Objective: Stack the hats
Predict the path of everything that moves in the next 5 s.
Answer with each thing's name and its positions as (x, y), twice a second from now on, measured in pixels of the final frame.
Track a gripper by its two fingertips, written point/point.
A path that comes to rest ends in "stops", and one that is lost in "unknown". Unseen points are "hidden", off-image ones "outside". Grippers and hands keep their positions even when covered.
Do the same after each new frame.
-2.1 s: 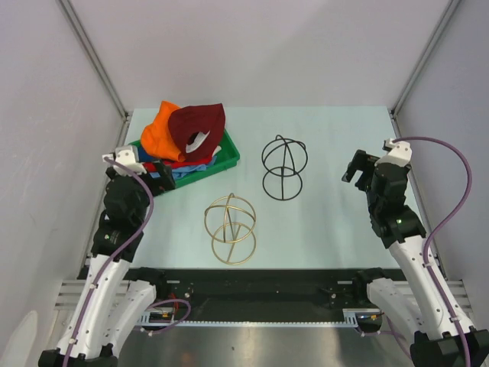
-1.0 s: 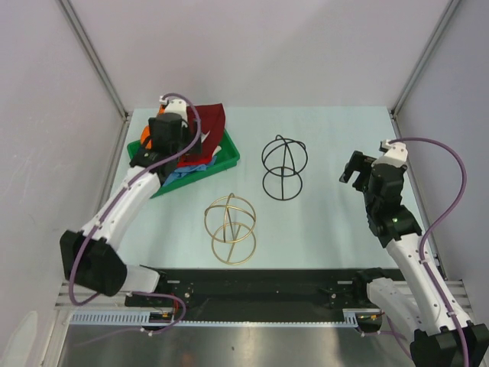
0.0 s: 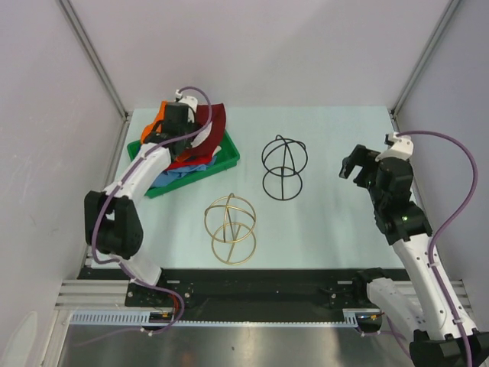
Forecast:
maroon bucket hat: (199, 129) (201, 130) (202, 131) (203, 128) (204, 125) (208, 122) (247, 100) (287, 95) (294, 119) (289, 135) (289, 149)
robot's left gripper: (182, 138)/(182, 138) (171, 100)/(171, 100) (180, 109)/(180, 109) (184, 112)/(184, 112) (186, 112)/(186, 112) (186, 112)/(186, 112) (223, 92)/(223, 92) (267, 99)/(267, 99) (244, 129)/(266, 139) (220, 155)/(243, 168) (218, 153)/(241, 165)
robot's right gripper: (345, 160)/(373, 167) (305, 126)/(331, 128) (211, 159)/(238, 146) (191, 171)/(219, 157) (208, 151)/(231, 143) (231, 139)/(231, 139) (277, 95)/(277, 95) (316, 94)/(316, 94) (293, 127)/(293, 127) (288, 154)/(288, 154) (287, 174)/(287, 174)

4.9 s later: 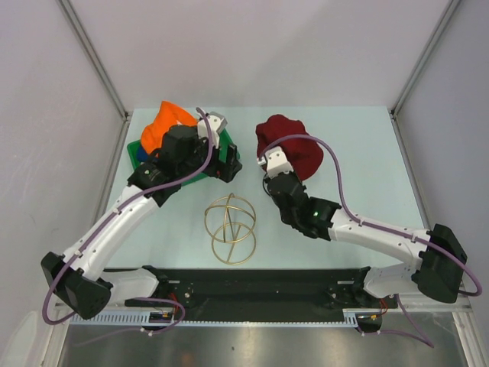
maroon bucket hat: (289, 148) (291, 157) (295, 156) (281, 165) stops
orange bucket hat: (167, 132) (167, 132) (167, 132) (167, 132) (167, 132) (167, 132) (167, 132) (172, 132) (172, 133) (173, 133) (186, 136)
robot's left gripper: (217, 153)/(241, 165) (236, 147)/(258, 156) (259, 145)/(277, 151) (266, 136)/(284, 142) (268, 130)/(287, 136) (258, 130)/(279, 135) (199, 127)/(224, 130) (154, 158)/(180, 156) (160, 149)/(184, 147) (170, 152)/(170, 152) (163, 125)/(163, 125)
robot's right gripper: (286, 171)/(286, 171) (296, 182)/(296, 182) (293, 185)/(318, 180) (285, 184)/(314, 174) (324, 139)/(351, 143) (311, 155)/(332, 159) (282, 164)/(307, 160) (250, 189)/(273, 178) (252, 190)/(275, 180) (263, 185)/(285, 176) (238, 154)/(260, 146)

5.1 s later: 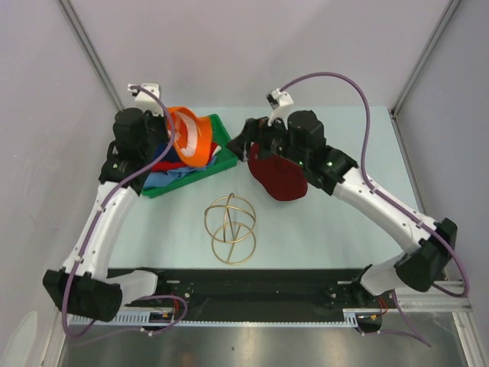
orange bucket hat: (188, 136) (194, 161) (206, 156) (206, 157) (221, 119) (257, 112) (276, 117) (287, 127) (294, 135) (294, 133) (294, 128)
robot's left gripper: (165, 119)/(165, 119) (181, 128)/(181, 128) (185, 128)/(185, 128) (187, 129)/(187, 129) (169, 125)/(196, 132) (165, 124)/(193, 131) (165, 124)/(193, 131) (189, 128)/(213, 135) (230, 143)/(249, 150) (254, 159)/(272, 165) (268, 160)/(284, 165)
robot's right gripper: (227, 145)/(249, 138) (193, 151)/(213, 144) (197, 151)/(222, 139) (215, 147)/(217, 146) (234, 96)/(234, 96) (270, 89)/(270, 89) (299, 100)/(299, 100) (305, 140)/(305, 140) (309, 152)/(309, 152) (313, 153)/(313, 153) (312, 140)/(312, 140)

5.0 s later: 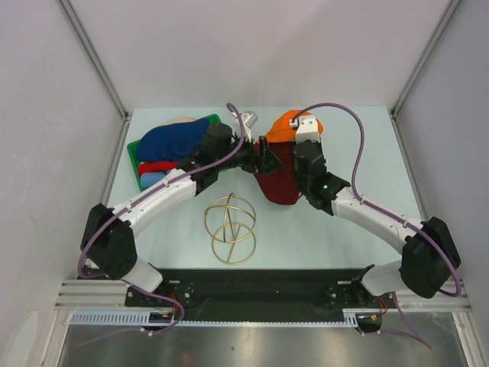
orange bucket hat: (294, 128) (298, 117) (303, 107) (308, 115) (313, 135) (313, 141) (312, 147) (311, 149) (308, 154) (295, 161) (291, 162)
robot's left gripper: (267, 159)/(283, 164) (273, 156)/(288, 160) (276, 159)/(291, 163) (277, 154)/(293, 158) (272, 154)/(286, 159) (273, 158)/(285, 160) (281, 151)/(292, 149) (293, 147)/(297, 146) (286, 148)/(286, 148) (270, 154)/(270, 154) (267, 152)/(267, 152)
robot's right gripper: (311, 141)/(311, 141) (321, 116)/(321, 116) (327, 94)/(327, 94) (320, 124)/(320, 124) (314, 151)/(314, 151) (308, 160)/(308, 160) (304, 164)/(304, 164) (302, 166)/(302, 166) (291, 168)/(319, 161) (307, 147)/(339, 142) (310, 167)/(336, 163)

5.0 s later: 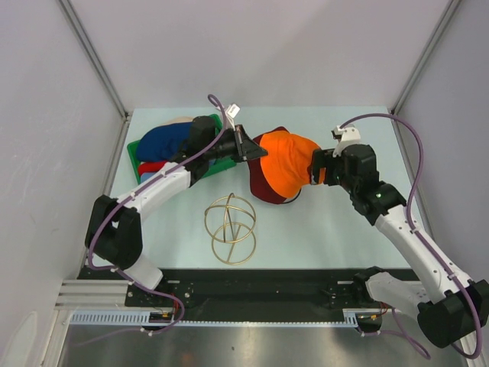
orange bucket hat: (290, 162) (291, 161) (300, 160) (292, 157) (277, 161) stops
robot's left gripper: (267, 152)/(267, 152) (266, 153)/(266, 153) (272, 147)/(272, 147) (258, 143)/(258, 143) (245, 152)/(245, 152) (242, 158)/(242, 158) (243, 158)/(243, 158) (243, 157)/(243, 157) (243, 157)/(243, 157) (244, 158)/(244, 158) (247, 163)/(247, 163)
robot's right gripper: (310, 168)/(335, 164) (319, 169)/(322, 168) (333, 155)/(333, 155) (315, 148)/(315, 148) (289, 156)/(308, 149) (305, 149)/(332, 145) (301, 184)/(322, 182) (294, 191)/(313, 189) (294, 186)/(306, 185) (299, 189)/(299, 189) (302, 190)/(302, 190)

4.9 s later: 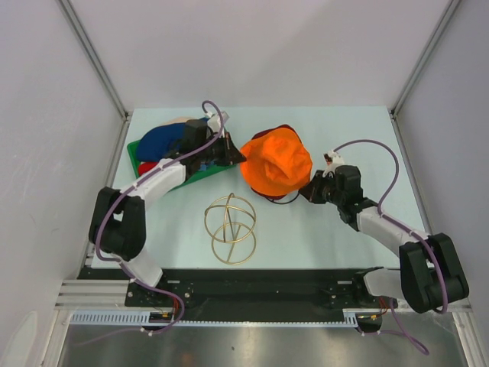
maroon bucket hat: (277, 161) (278, 158) (286, 150) (292, 150) stops
orange bucket hat: (277, 162) (278, 160) (287, 152) (293, 150) stops
navy blue bucket hat: (173, 141) (173, 141) (173, 141) (173, 141) (173, 141) (173, 141) (173, 141) (174, 138) (169, 134) (198, 143) (224, 174)
black wire hat stand: (281, 171) (281, 171) (287, 164) (292, 159) stops
robot's left gripper: (245, 159)/(245, 159) (250, 160)/(250, 160) (266, 148)/(266, 148) (251, 136)/(269, 136) (192, 111)/(217, 109) (160, 147)/(185, 142) (154, 143)/(175, 137) (164, 141)/(164, 141) (158, 116)/(158, 116) (187, 128)/(187, 128) (202, 161)/(202, 161)
robot's right gripper: (301, 190)/(301, 190) (304, 189)/(304, 189) (308, 183)/(308, 183) (306, 179)/(323, 182) (314, 179)/(339, 183) (309, 179)/(334, 181) (307, 179)/(332, 179) (308, 180)/(333, 181) (295, 161)/(319, 154) (262, 158)/(275, 135) (256, 163)/(264, 138)

